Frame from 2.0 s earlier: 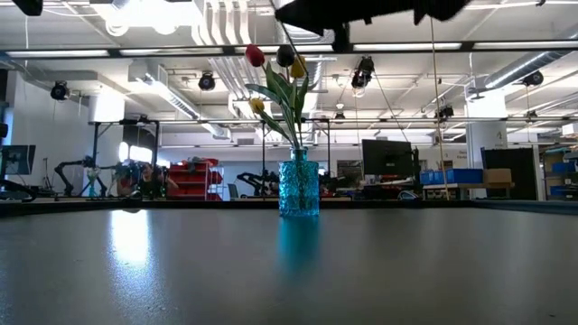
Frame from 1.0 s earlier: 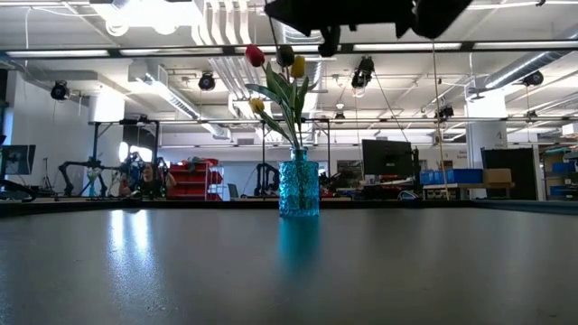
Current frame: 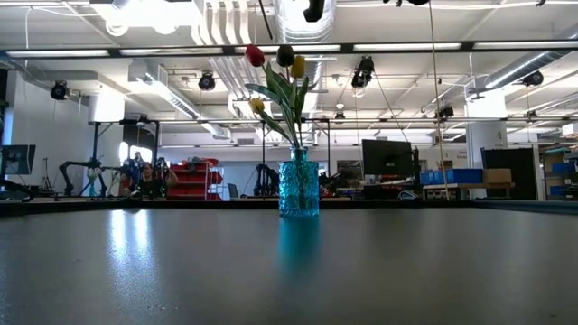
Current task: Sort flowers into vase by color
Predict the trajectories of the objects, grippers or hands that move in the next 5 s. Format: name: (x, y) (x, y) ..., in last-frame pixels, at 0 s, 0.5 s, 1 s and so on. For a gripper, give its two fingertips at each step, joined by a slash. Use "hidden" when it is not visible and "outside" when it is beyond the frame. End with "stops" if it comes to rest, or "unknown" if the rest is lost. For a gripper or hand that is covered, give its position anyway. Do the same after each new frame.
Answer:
black tulip with long green stem: (263, 11) (262, 11) (262, 11) (261, 11) (251, 13) (241, 15) (231, 18) (242, 20) (247, 23) (248, 24) (251, 27)
robot's right gripper: outside outside outside outside outside outside outside outside outside outside outside/(240, 1)

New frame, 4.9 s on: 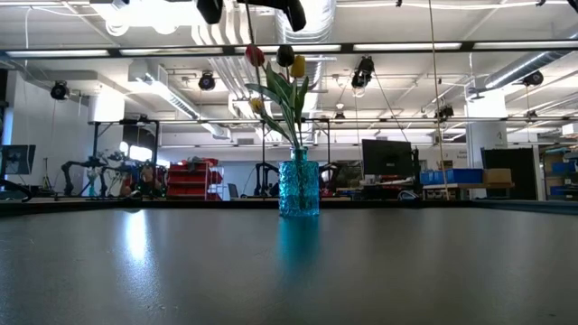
black tulip with long green stem: (250, 27) (254, 27) (255, 27) (275, 26) (303, 29) (295, 41) (295, 57) (297, 74) (297, 94) (290, 108) (282, 112)
robot's right gripper: outside/(240, 1) outside outside outside outside (289, 4)/(289, 4) (288, 18)/(288, 19) (290, 36)/(290, 36) (293, 57)/(293, 57) (287, 64)/(290, 67) (300, 45)/(306, 52)

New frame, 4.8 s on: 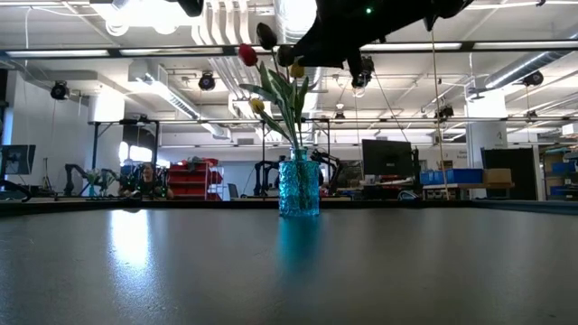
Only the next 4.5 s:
robot's left gripper: outside outside (220, 16)/(220, 16) (196, 57)/(196, 57) (173, 82)/(173, 82) (160, 103)/(160, 103) (157, 99)/(157, 99) (160, 118)/(160, 118) (161, 131)/(161, 131) (162, 135)/(162, 135)
robot's right gripper: (290, 56)/(297, 64) (324, 50)/(324, 50) (353, 48)/(353, 48) (398, 76)/(398, 76) (427, 104)/(427, 104) (448, 110)/(448, 110) (445, 117)/(445, 117) (444, 121)/(444, 121) stops

